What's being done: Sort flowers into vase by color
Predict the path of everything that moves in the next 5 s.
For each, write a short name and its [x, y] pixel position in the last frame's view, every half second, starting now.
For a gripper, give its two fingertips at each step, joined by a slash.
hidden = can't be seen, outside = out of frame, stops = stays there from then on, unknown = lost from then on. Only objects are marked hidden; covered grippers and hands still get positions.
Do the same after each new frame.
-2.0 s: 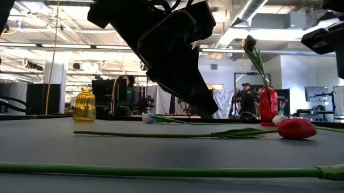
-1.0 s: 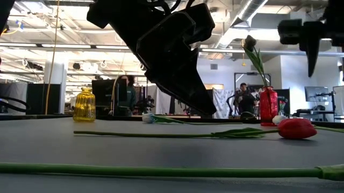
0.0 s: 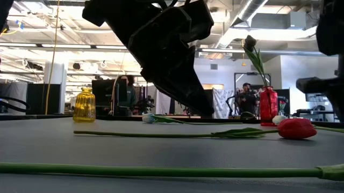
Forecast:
dark red tulip: hidden hidden [335, 128] [338, 128] hidden hidden [270, 24] [265, 26] [267, 33] [269, 36] [270, 39]
robot's left gripper: [208, 114]/[212, 114] [206, 115]/[209, 116] [206, 115]/[209, 116] [206, 115]/[209, 116] [211, 110]/[216, 110] [214, 107]/[218, 107] [215, 106]/[221, 105] stops
robot's right gripper: outside outside outside outside outside outside outside [266, 4]/[266, 4] [266, 26]/[266, 26] [266, 38]/[266, 38] [268, 37]/[268, 37]

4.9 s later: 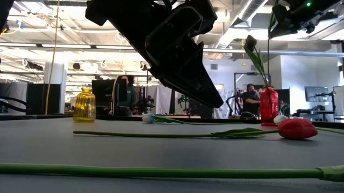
dark red tulip: [270, 39] [270, 40] [269, 52] [269, 63] [267, 66] [265, 69] stops
robot's left gripper: [216, 105]/[221, 105] [216, 105]/[221, 105] [216, 105]/[221, 105] [216, 105]/[221, 105] [216, 105]/[221, 105] [216, 105]/[221, 105] [216, 105]/[221, 105] [235, 91]/[241, 84] [233, 43]/[239, 18] [205, 125]/[203, 120] [170, 186]/outside
robot's right gripper: [268, 37]/[268, 37] [267, 40]/[268, 40] [270, 58]/[270, 58] [267, 67]/[267, 67] [267, 70]/[270, 70] [269, 64]/[276, 64] [269, 45]/[274, 50] [274, 26]/[273, 39] [297, 8]/[289, 26] [301, 17]/[290, 31] [297, 23]/[286, 36]

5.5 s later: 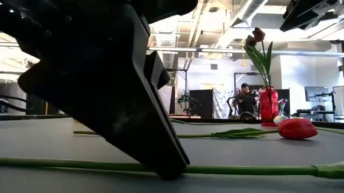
red tulip with long green stem: [199, 169] hidden hidden hidden hidden hidden [175, 10] [175, 10] [176, 11] hidden [264, 19]
robot's left gripper: [172, 186]/[172, 187] outside outside outside outside outside outside outside outside outside [199, 13]/[203, 4]
robot's right gripper: [295, 15]/[284, 31] outside outside outside outside outside outside outside outside outside outside

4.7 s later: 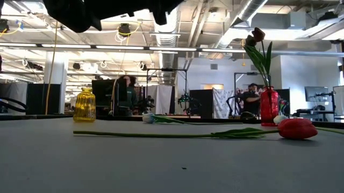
red tulip with long green stem: hidden [264, 19] [283, 27] [283, 29] [278, 33] [275, 44] [274, 59] [273, 69] stops
robot's left gripper: outside [198, 19]/[203, 11] [198, 24]/[203, 17] [198, 25]/[203, 17] [198, 25]/[203, 17] [198, 26]/[203, 18] [198, 26]/[203, 18] [198, 26]/[203, 18] [198, 29]/[202, 21] stops
robot's right gripper: outside [262, 5]/[262, 6] [281, 15]/[281, 15] [281, 22]/[281, 23] [274, 36]/[274, 36] [269, 46]/[270, 47] [271, 65]/[271, 65] [270, 75]/[270, 75] [269, 75]/[271, 75] [269, 72]/[276, 74] [269, 59]/[276, 64]

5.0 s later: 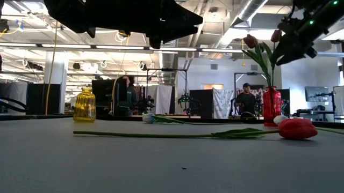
bright red tulip: [210, 133] [210, 133] [210, 133] [210, 133] [210, 133] [210, 133] [210, 133] [210, 133] [208, 127] [206, 103] [184, 70]
robot's left gripper: [198, 29]/[202, 21] [198, 31]/[203, 23] [198, 43]/[201, 35] [185, 72]/[182, 67] [199, 91]/[199, 90] [191, 106]/[191, 107] [192, 135]/[193, 140] [180, 151]/[180, 155] [182, 146]/[182, 146] [192, 86]/[192, 86] [178, 69]/[178, 69]
robot's right gripper: [269, 59]/[276, 64] [284, 58]/[291, 65] [295, 53]/[300, 63] [296, 55]/[298, 66] [299, 51]/[292, 61] [306, 46]/[293, 56] [302, 51]/[290, 59] [303, 51]/[291, 59] [304, 51]/[291, 59] [305, 51]/[292, 59] [326, 46]/[306, 57]

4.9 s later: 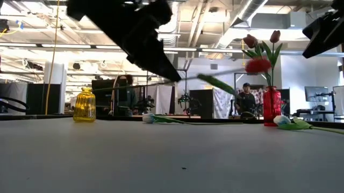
bright red tulip: [192, 79] [152, 33] [137, 17] [119, 26] [101, 34] [95, 36] [97, 48] [98, 51] [100, 50] [105, 53] [106, 63]
robot's left gripper: [180, 81]/[180, 81] [156, 29]/[156, 29] [140, 7]/[140, 7] [124, 12]/[124, 12] [102, 37]/[102, 37] [95, 39]/[95, 39] [96, 50]/[96, 50] [99, 50]/[99, 50] [99, 54]/[99, 54] [106, 55]/[106, 55] [107, 63]/[107, 63]
robot's right gripper: [327, 46]/[306, 57] [312, 46]/[296, 56] [311, 44]/[296, 55] [311, 44]/[295, 54] [312, 44]/[295, 54] [300, 44]/[287, 54] [290, 53]/[278, 61] [280, 55]/[270, 62] stops

